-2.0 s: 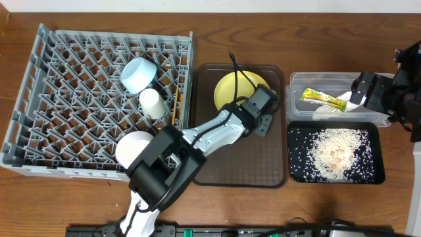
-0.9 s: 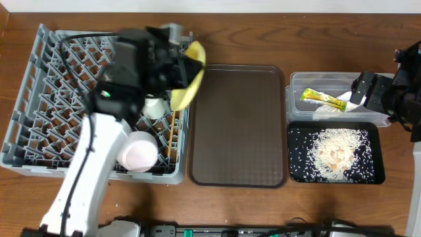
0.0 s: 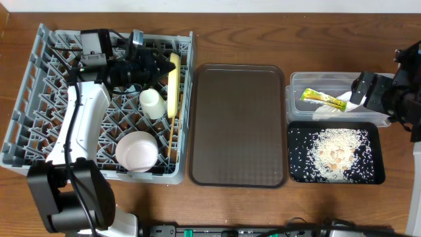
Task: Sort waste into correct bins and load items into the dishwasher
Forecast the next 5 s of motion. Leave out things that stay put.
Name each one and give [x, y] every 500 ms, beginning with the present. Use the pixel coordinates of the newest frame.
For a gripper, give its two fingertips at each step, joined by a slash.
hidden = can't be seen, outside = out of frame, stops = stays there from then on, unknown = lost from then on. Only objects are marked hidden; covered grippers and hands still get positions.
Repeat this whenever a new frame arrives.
left gripper: [174, 65]/[173, 68] [162, 56]/[167, 63] [147, 62]/[155, 73] [135, 78]/[141, 92] [135, 78]/[141, 92] [135, 78]/[141, 92] [134, 78]/[141, 92] [127, 84]/[136, 96] [109, 111]/[127, 112] [91, 139]/[119, 128] [90, 138]/[120, 128]

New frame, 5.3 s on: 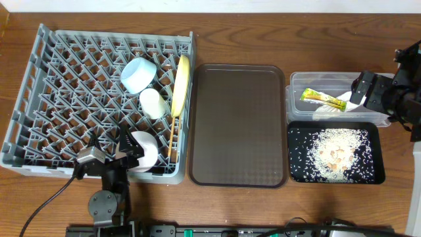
right gripper: [351, 100]/[353, 84] [351, 100]/[353, 84] [351, 100]/[353, 84] [351, 100]/[354, 84] [361, 95]/[391, 102] [350, 105]/[398, 118] [321, 127]/[370, 125] [312, 134]/[355, 131] stops

